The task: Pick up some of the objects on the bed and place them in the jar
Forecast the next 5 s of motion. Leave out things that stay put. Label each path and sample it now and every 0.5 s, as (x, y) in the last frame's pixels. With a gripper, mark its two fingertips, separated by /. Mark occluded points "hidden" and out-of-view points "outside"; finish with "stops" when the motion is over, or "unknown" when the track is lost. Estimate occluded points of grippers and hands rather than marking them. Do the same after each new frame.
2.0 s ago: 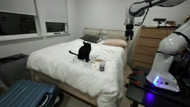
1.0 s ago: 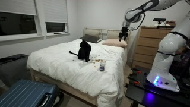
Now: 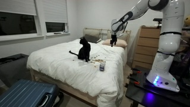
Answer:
gripper: (115, 45)/(112, 47) (110, 48)/(107, 50) (107, 51)/(104, 53) (107, 54)/(103, 55) (106, 56)/(103, 57) (107, 58)/(103, 59) (106, 60)/(102, 61) (105, 62)/(101, 63) (106, 62)/(102, 63) (106, 62)/(103, 63) (105, 63)/(104, 63)

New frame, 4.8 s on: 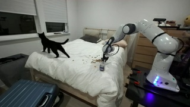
small brown food pellet: (102, 61) (102, 61) (103, 60) (103, 58) (104, 57) (107, 61) (109, 63) stops
gripper: (105, 63)/(104, 63) (105, 62)/(104, 62) (105, 61)/(105, 61) (106, 59)/(106, 59) (107, 57)/(107, 57) (110, 56)/(108, 56) (113, 55)/(108, 56) (114, 57)/(110, 58) (114, 59)/(109, 60) (113, 61)/(109, 62) (113, 61)/(108, 63)

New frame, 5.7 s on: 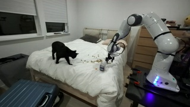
small brown food pellet: (109, 63) (109, 63) (109, 64) (109, 62) (109, 59) (107, 58) (105, 58) (105, 60) (104, 61) (103, 61) (103, 62)
gripper: (112, 62)/(107, 63) (111, 63)/(108, 64) (110, 63)/(109, 64) (110, 63)/(109, 63) (110, 60)/(110, 60) (107, 57)/(107, 57) (105, 58)/(105, 58) (105, 60)/(105, 60) (105, 61)/(105, 61) (104, 61)/(104, 61) (103, 62)/(103, 62)

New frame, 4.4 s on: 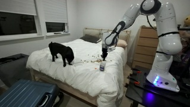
small brown food pellet: (103, 61) (103, 62) (103, 62) (105, 68) stops
gripper: (104, 61)/(104, 61) (103, 61)/(103, 62) (104, 62)/(103, 62) (104, 63)/(104, 63) (104, 63)/(103, 64) (104, 62)/(102, 64) (102, 62)/(102, 62) (102, 61)/(102, 61) (104, 58)/(104, 58) (111, 58)/(111, 58) (116, 61)/(115, 61)

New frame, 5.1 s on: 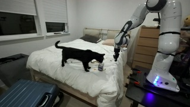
gripper: (116, 61)/(115, 61) (116, 61)/(114, 63) (113, 62)/(112, 65) (111, 64)/(110, 67) (109, 65)/(109, 68) (107, 66)/(107, 69) (106, 67)/(106, 71) (105, 68)/(105, 71) (105, 67)/(105, 70) (105, 68)/(105, 70) (105, 69)/(105, 69)

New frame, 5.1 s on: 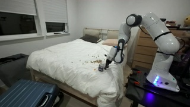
small brown food pellet: (105, 69) (105, 66) (106, 63) (106, 61) (104, 60) (103, 61) (103, 62) (103, 63) (102, 63) (102, 63) (101, 64)
gripper: (105, 69)/(105, 69) (105, 66)/(105, 66) (106, 62)/(106, 62) (106, 60)/(106, 60) (104, 59)/(104, 60) (103, 60)/(103, 61) (103, 62)/(103, 62) (103, 63)/(103, 63) (103, 63)/(103, 63) (101, 63)/(101, 64) (101, 64)/(101, 64)

